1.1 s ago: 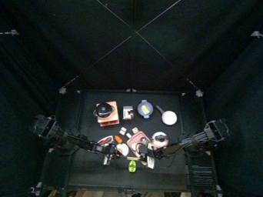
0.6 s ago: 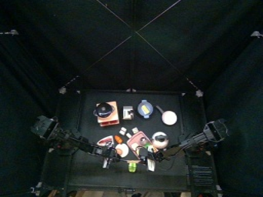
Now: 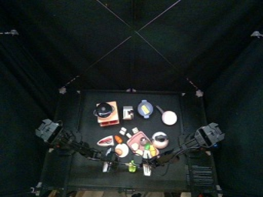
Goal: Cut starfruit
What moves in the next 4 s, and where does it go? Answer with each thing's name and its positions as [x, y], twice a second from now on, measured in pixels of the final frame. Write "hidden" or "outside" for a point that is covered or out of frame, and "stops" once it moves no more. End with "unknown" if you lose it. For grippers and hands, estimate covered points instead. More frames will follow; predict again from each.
green starfruit half: [132, 169] [132, 169] [132, 169] [132, 169] [132, 169] [132, 169] [132, 173] [132, 178] [131, 177]

